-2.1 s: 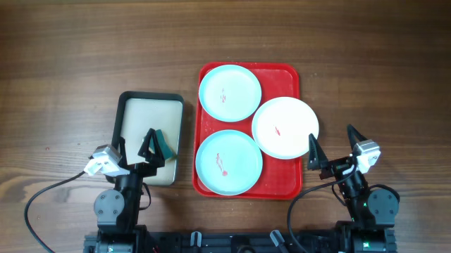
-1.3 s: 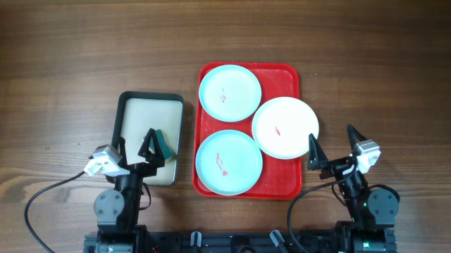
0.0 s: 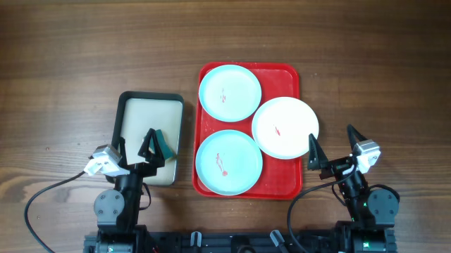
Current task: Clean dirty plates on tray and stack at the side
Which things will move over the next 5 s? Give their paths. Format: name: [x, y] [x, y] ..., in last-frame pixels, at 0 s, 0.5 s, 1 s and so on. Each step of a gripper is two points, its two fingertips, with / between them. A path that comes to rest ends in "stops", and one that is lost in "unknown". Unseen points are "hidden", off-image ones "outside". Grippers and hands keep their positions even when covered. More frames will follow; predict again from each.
green and yellow sponge: [159, 147] [159, 147] [159, 147] [159, 147] [159, 147] [159, 147] [159, 147] [159, 146] [161, 143] [188, 144] [220, 152]
robot's left gripper: [122, 137]/[151, 130] [122, 137]/[151, 130] [118, 130]/[147, 126] [121, 116]/[155, 99] [127, 131]/[159, 114] [127, 141]/[152, 126] [154, 148]/[163, 143] [151, 148]/[163, 141] [162, 155]/[162, 155] [196, 140]/[196, 140] [221, 158]/[221, 158]
robot's right gripper: [312, 135]/[347, 126] [312, 135]/[347, 126] [310, 133]/[341, 120] [299, 106]/[319, 109] [259, 170]/[273, 168] [260, 157]/[260, 157] stops

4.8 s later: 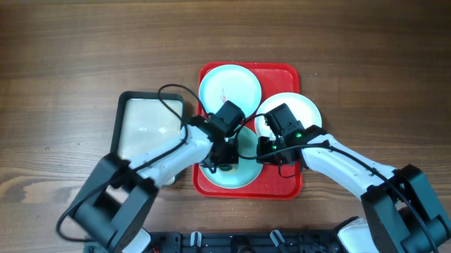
pale green plate: [231, 157] [231, 152] [232, 154] [233, 149] [231, 152] [230, 154] [236, 154] [250, 146] [241, 129] [238, 121] [242, 114]
light blue plate: [230, 93] [230, 92] [230, 91] [231, 86] stops
green and yellow sponge: [225, 157] [212, 145] [212, 154] [221, 144] [237, 145] [202, 147] [161, 142] [158, 154] stops
robot's left gripper: [227, 161]/[228, 161] [207, 153]/[207, 153] [238, 159]/[238, 159] [215, 148]/[215, 148] [241, 153]/[241, 153] [201, 152]/[201, 152] [155, 146]/[159, 144] [152, 154]/[171, 143] [142, 150]/[174, 133] stops
robot's right gripper: [261, 156]/[262, 156] [261, 155]/[261, 155] [263, 154]/[263, 154] [262, 154]/[263, 154] [263, 154]/[263, 154] [261, 155]/[261, 155] [265, 153]/[265, 153] [284, 139]/[284, 138] [275, 125]/[275, 125] [264, 116]/[265, 116] [268, 112]/[268, 111]

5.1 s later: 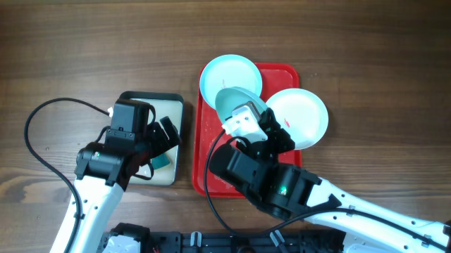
pale green plate: [243, 112] [237, 109] [237, 107] [239, 116] [244, 134] [339, 91] [360, 112] [372, 124] stops
white plate: [295, 119] [295, 119] [295, 119] [295, 119] [295, 119] [295, 119] [295, 119] [295, 119] [289, 126] [276, 139] [260, 144]
robot's left gripper: [142, 147]/[174, 130] [142, 147]/[174, 130] [142, 147]/[174, 130] [142, 147]/[174, 130] [142, 147]/[174, 130] [142, 147]/[174, 130] [142, 147]/[174, 130] [142, 147]/[174, 130] [142, 147]/[174, 130] [143, 144]/[175, 127] [154, 159]/[168, 150]
robot's right gripper: [269, 110]/[269, 110] [263, 108]/[263, 108] [262, 107]/[262, 107] [260, 108]/[260, 108] [272, 121]/[272, 121] [374, 107]/[374, 107] [392, 143]/[395, 148] [334, 104]/[348, 108] [320, 117]/[320, 117] [292, 150]/[292, 150] [288, 138]/[295, 139]

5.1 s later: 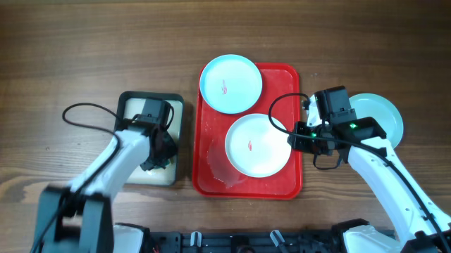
white plate: [258, 145] [258, 145] [258, 145] [258, 145] [258, 145] [257, 144] [255, 140] stops
green and yellow sponge: [159, 154] [161, 152] [162, 151] [161, 153] [181, 140] [226, 122] [242, 128] [258, 135] [231, 138] [190, 139] [174, 144]
robot's left gripper: [155, 160]/[167, 153] [151, 151]/[165, 144] [150, 148]/[162, 143] [161, 157]/[162, 156] [158, 134]/[158, 134] [239, 131]/[239, 131] [239, 140]/[239, 140] [260, 136]/[260, 136] [228, 144]/[228, 144] [191, 139]/[191, 139] [153, 153]/[167, 147]
robot's right gripper: [289, 140]/[295, 141] [290, 143]/[296, 144] [290, 144]/[296, 146] [290, 145]/[296, 146] [295, 143]/[301, 144] [284, 141]/[284, 141] [282, 142]/[283, 142] [282, 143]/[282, 143] [282, 143]/[282, 143] [281, 143]/[282, 143] [287, 141]/[287, 141]

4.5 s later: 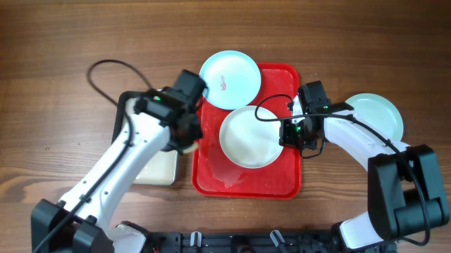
white plate: [252, 137] [253, 138] [254, 138] [248, 129] [244, 120] [246, 115] [249, 116] [263, 125] [376, 112] [371, 123] [371, 123]
green and yellow sponge: [187, 139] [173, 145] [159, 150] stops
robot's left gripper: [183, 139]/[184, 139] [152, 154]/[168, 147] [143, 158]/[175, 144] stops
robot's right gripper: [281, 143]/[282, 143] [288, 139]/[288, 139] [287, 132]/[287, 132] [269, 114]/[270, 114] [270, 112]/[270, 112] [272, 108]/[272, 108] [272, 108]/[273, 108] [295, 116]/[295, 116] [401, 136]/[401, 136] [369, 109]/[378, 119] [263, 83]/[275, 82]

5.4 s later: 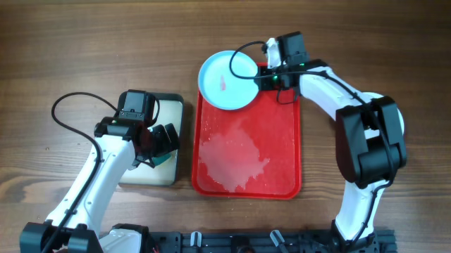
light blue plate: [229, 80] [250, 105] [252, 126] stops
green and yellow sponge: [159, 150] [159, 150] [159, 150] [159, 150] [160, 151] [159, 152] [159, 152] [158, 146] [157, 140] [161, 131] [178, 114]
robot's left gripper: [144, 157]/[175, 143] [144, 157]/[175, 143] [145, 152]/[177, 139] [153, 155]/[160, 149] [152, 144]/[164, 136] [150, 143]/[152, 142] [161, 157]/[162, 157] [155, 155]/[168, 146] [157, 154]/[157, 154] [155, 135]/[155, 135] [194, 104]/[194, 104]
robot's right gripper: [254, 80]/[258, 80] [282, 100]/[282, 100] [277, 127]/[285, 127] [285, 118]/[298, 118] [285, 119]/[298, 118] [286, 119]/[297, 118] [286, 119]/[297, 118] [286, 119]/[297, 118] [286, 119]/[298, 118] [278, 124]/[293, 125] [278, 124]/[281, 124]

